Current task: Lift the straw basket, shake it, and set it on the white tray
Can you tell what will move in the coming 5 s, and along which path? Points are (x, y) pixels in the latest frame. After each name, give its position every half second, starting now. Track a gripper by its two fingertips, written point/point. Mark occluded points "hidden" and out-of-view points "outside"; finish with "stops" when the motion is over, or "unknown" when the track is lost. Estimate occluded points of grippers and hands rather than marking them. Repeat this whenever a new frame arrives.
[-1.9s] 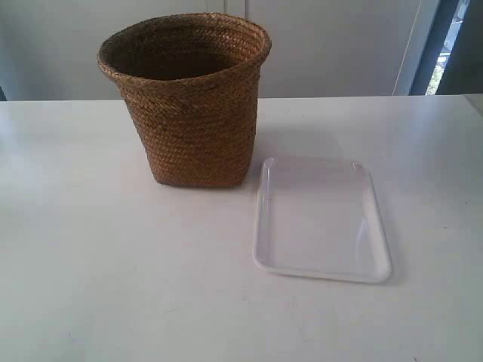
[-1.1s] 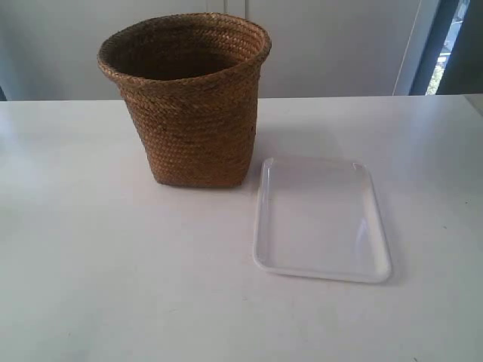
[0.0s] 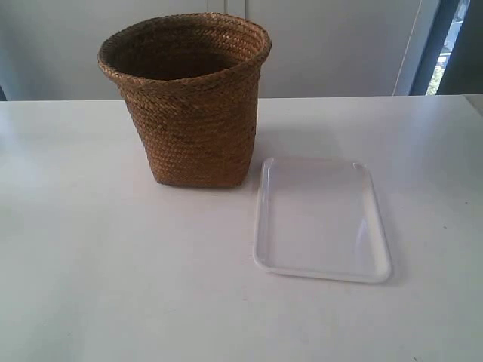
woven straw basket: (187, 98) (187, 98) (187, 98) (187, 98) (187, 98) (187, 98) (187, 98) (187, 98) (187, 98) (189, 94) (192, 85)
robot's left gripper: outside outside outside outside (70, 19)/(76, 15) (75, 41)/(99, 26) (79, 46)/(102, 30) (88, 61)/(115, 41) (107, 64)/(134, 45) (117, 72)/(142, 54) (129, 66)/(141, 56)
robot's right gripper: outside outside outside outside (326, 18)/(362, 31) outside/(332, 21) (247, 26)/(284, 47) (240, 29)/(277, 49) (240, 51)/(276, 70) (243, 56)/(271, 71) (249, 59)/(255, 61)

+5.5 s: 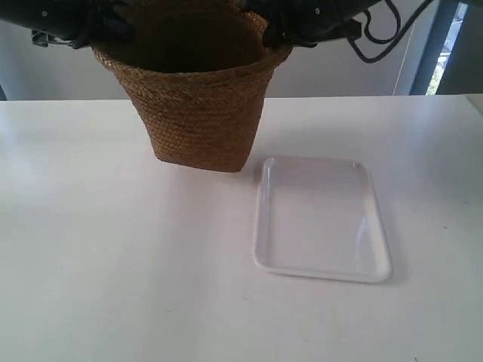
woven straw basket: (194, 77) (184, 88) (172, 97) (170, 107) (187, 107) (190, 131) (190, 137) (168, 128) (150, 97) (145, 106) (146, 133)
robot's left gripper: (123, 37)/(136, 28) (118, 39)/(132, 32) (85, 73)/(100, 65) (82, 72)/(97, 64) (111, 80)/(128, 76) (111, 95)/(127, 91) (110, 117)/(127, 115) (96, 112)/(111, 109) (84, 117)/(99, 115) (68, 123)/(82, 120) (57, 100)/(71, 96)
robot's right gripper: (265, 42)/(273, 43) (256, 72)/(265, 73) (266, 106)/(275, 106) (258, 109)/(268, 109) (271, 124)/(280, 123) (274, 148)/(284, 147) (274, 162)/(283, 160) (253, 156)/(263, 154) (246, 174)/(256, 173) (245, 164)/(254, 162) (243, 155)/(252, 154)

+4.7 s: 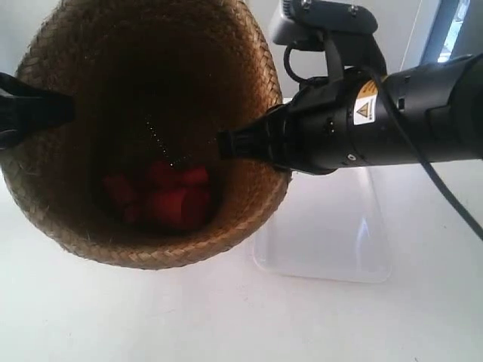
woven straw basket: (146, 130) (145, 136) (139, 103) (134, 72) (130, 59) (134, 119) (125, 126) (127, 127) (132, 127) (124, 80) (123, 58)
robot's left gripper: (57, 98)/(71, 94) (60, 107)/(74, 104) (37, 33)/(51, 28) (43, 84)/(57, 80) (30, 58)/(44, 53) (49, 99)/(63, 95) (9, 107)/(25, 103) outside/(9, 31) (29, 95)/(43, 91) (25, 99)/(40, 96) (37, 98)/(51, 94)
robot's right gripper: (243, 148)/(252, 146) (243, 162)/(252, 161) (235, 101)/(246, 99) (241, 128)/(250, 127) (228, 94)/(238, 93) (228, 153)/(238, 150) (231, 163)/(240, 161) (230, 104)/(241, 102) (237, 132)/(247, 130) (230, 147)/(239, 144) (233, 135)/(243, 132)

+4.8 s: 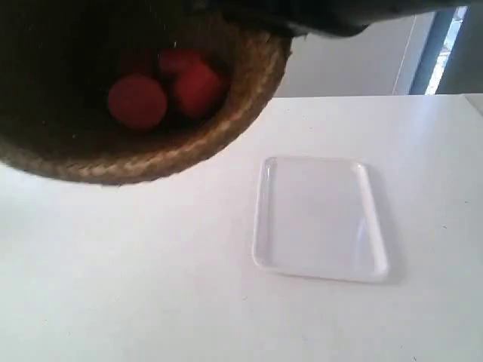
woven straw basket: (121, 23) (127, 112) (202, 99) (276, 86) (329, 92) (340, 124) (344, 128) (337, 132) (338, 131) (337, 130) (333, 131)
robot's left gripper: outside (30, 94)/(44, 90) (73, 58)/(85, 50) (180, 64)/(193, 56) (235, 96)/(247, 87) (251, 124)/(263, 116) (259, 127)/(271, 119) (253, 129)/(264, 121) (255, 128)/(266, 120) (248, 133)/(282, 107) (245, 141)/(281, 116)
robot's right gripper: (209, 28)/(221, 25) (231, 129)/(241, 125) (297, 91)/(307, 89) (383, 73)/(393, 71) (421, 103)/(431, 101) (423, 135)/(432, 132) (429, 136)/(437, 134) (420, 142)/(428, 139) (422, 142)/(430, 139) (413, 143)/(451, 130) (407, 144)/(457, 127)

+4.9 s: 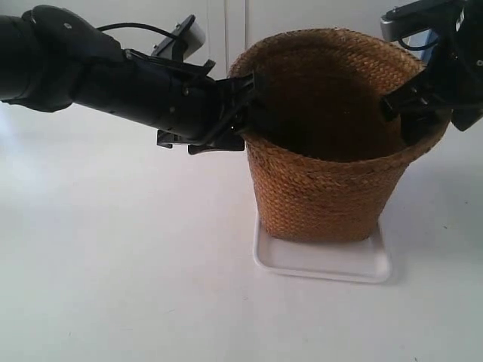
robot's left gripper: (246, 141)/(283, 115) (226, 143)/(269, 112) (233, 119)/(277, 86) (236, 97)/(281, 65) outside outside (86, 142)/(89, 142) (93, 141)/(96, 142) (50, 154)/(54, 154) outside outside
robot's right gripper: (407, 144)/(456, 127) (404, 141)/(454, 124) (403, 138)/(454, 121) (408, 113)/(460, 96) (458, 21)/outside outside stops

